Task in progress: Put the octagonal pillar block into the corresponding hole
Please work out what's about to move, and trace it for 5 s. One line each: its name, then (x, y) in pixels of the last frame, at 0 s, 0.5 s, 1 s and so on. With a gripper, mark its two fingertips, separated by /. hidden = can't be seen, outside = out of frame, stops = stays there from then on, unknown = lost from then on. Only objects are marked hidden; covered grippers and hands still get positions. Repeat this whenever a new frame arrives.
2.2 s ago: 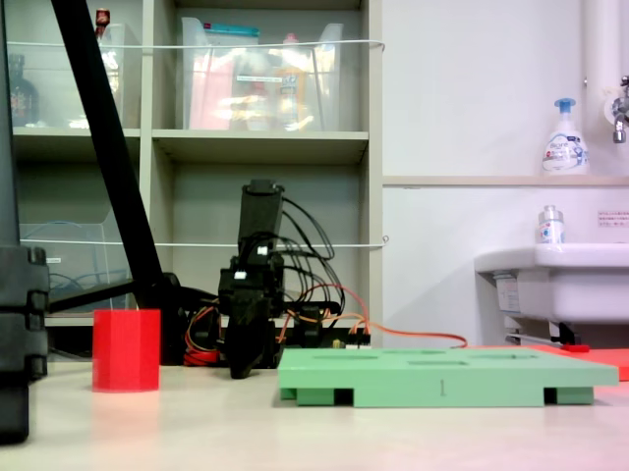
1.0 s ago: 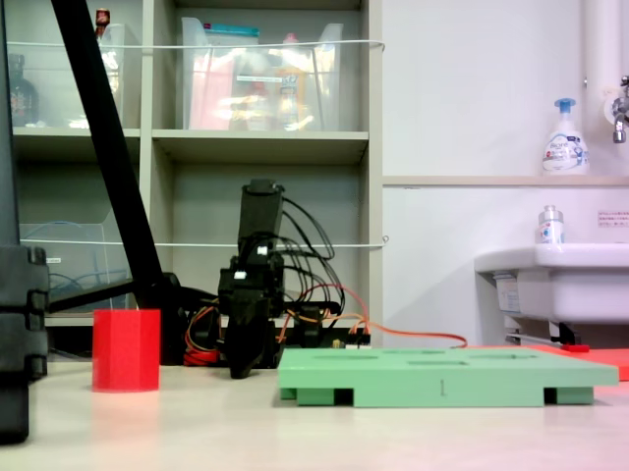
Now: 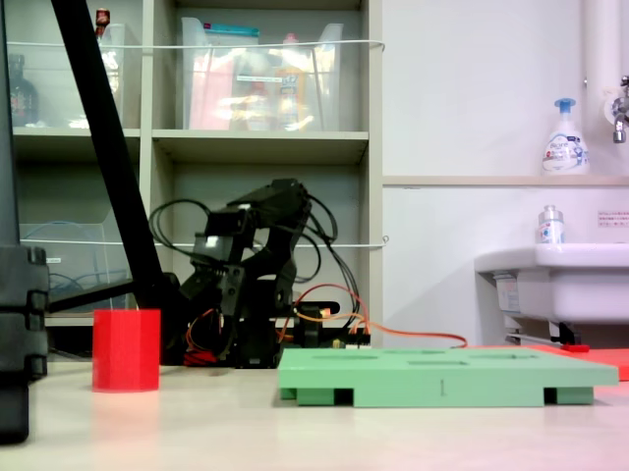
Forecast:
red octagonal pillar block: (126, 350) (126, 350) (126, 350) (126, 350) (126, 350) (126, 350) (126, 350) (128, 350) (132, 350) (138, 347) (144, 333)
black robot gripper: (167, 347)/(222, 358) (133, 313)/(206, 341) (100, 278)/(191, 324) (74, 252)/(180, 312) (78, 265)/(187, 324) (76, 284)/(185, 338) (71, 305)/(183, 347) (73, 319)/(178, 355) (78, 329)/(176, 356) (88, 330)/(178, 349) (103, 312)/(187, 330)

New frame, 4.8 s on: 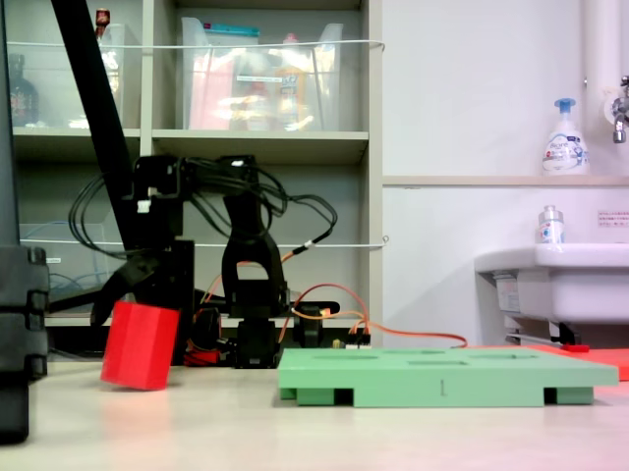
red octagonal pillar block: (141, 345) (149, 314) (163, 289) (212, 266) (321, 265) (377, 271) (389, 296) (399, 308) (406, 312) (411, 315) (417, 323)
black robot gripper: (94, 326)/(180, 345) (115, 292)/(198, 307) (133, 271)/(210, 287) (180, 248)/(258, 264) (285, 255)/(359, 259) (342, 261)/(413, 261) (355, 286)/(427, 286) (364, 298)/(437, 297) (371, 302)/(444, 301) (377, 306)/(449, 305) (381, 315)/(454, 314)

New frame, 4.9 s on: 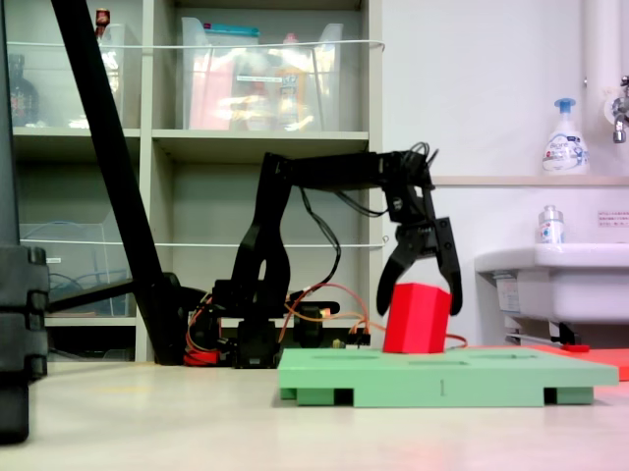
red octagonal pillar block: (417, 323) (417, 325) (417, 327) (417, 328) (415, 338) (414, 345) stops
black robot gripper: (381, 315)/(454, 314) (381, 317)/(454, 317) (381, 319)/(454, 319) (380, 320)/(453, 320) (362, 310)/(450, 323) (340, 282)/(442, 303) (289, 206)/(392, 236) (186, 96)/(251, 159) (193, 201)/(216, 260) (249, 372)/(253, 372) (252, 377)/(255, 377)

